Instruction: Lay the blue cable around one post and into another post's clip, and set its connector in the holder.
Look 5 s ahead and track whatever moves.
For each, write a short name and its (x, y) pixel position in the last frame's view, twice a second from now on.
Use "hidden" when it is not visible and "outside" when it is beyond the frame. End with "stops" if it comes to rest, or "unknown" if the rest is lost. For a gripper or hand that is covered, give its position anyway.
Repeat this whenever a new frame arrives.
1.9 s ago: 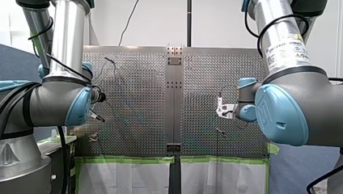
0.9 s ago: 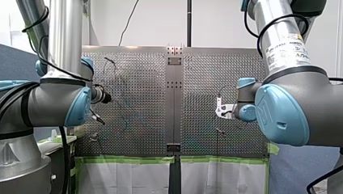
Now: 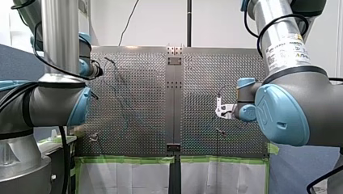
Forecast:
thin blue cable with connector: (149, 116) (145, 109) (141, 102) (140, 99) (140, 98) (141, 98) (141, 98) (141, 99) stops
robot's left gripper: (98, 71) (92, 51) (90, 38) (92, 39) (97, 32) (102, 27) (102, 32) (104, 39) (101, 43) (98, 46) (97, 49)

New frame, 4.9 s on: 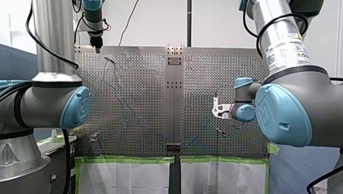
thin blue cable with connector: (141, 101) (141, 101) (142, 103) (145, 105) (146, 107) (147, 108) (148, 108) (149, 108) stops
robot's left gripper: (97, 48) (97, 49) (101, 48) (115, 57) (122, 77) (130, 89) (144, 100) (157, 111) (173, 116) (176, 120) (178, 132)

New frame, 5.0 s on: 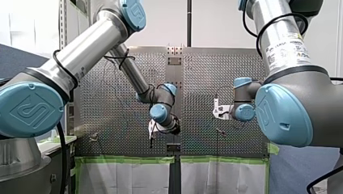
thin blue cable with connector: (150, 110) (151, 111) (152, 114) (153, 116) (153, 117) (153, 114) stops
robot's left gripper: (178, 131) (184, 135) (184, 146) (186, 154) (181, 163) (186, 145) stops

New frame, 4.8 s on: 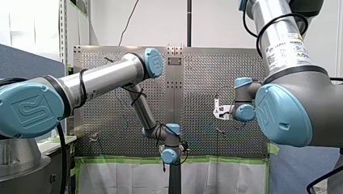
thin blue cable with connector: (153, 113) (154, 113) (155, 113) (156, 113) (158, 113) (160, 112) (163, 112) stops
robot's left gripper: (185, 145) (189, 147) (195, 145) (203, 143) (208, 141) (206, 140) (206, 139) (205, 140) (203, 138) (199, 138) (198, 140)
robot's right gripper: (229, 112) (235, 118) (242, 122) (246, 124) (246, 127) (251, 128) (261, 126) (258, 129) (248, 130) (244, 130) (249, 132)

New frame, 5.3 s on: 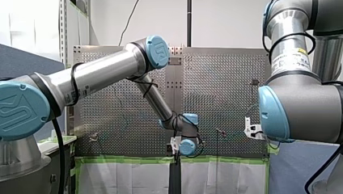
robot's left gripper: (196, 138) (200, 136) (199, 132) (199, 130) (197, 130) (197, 130) (197, 130) (197, 132) (209, 135) (222, 132) (220, 132)

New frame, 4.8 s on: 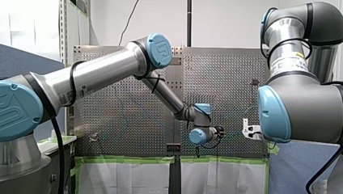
robot's left gripper: (222, 131) (217, 133) (213, 135) (212, 135) (211, 136) (206, 142) (202, 146) (197, 147) stops

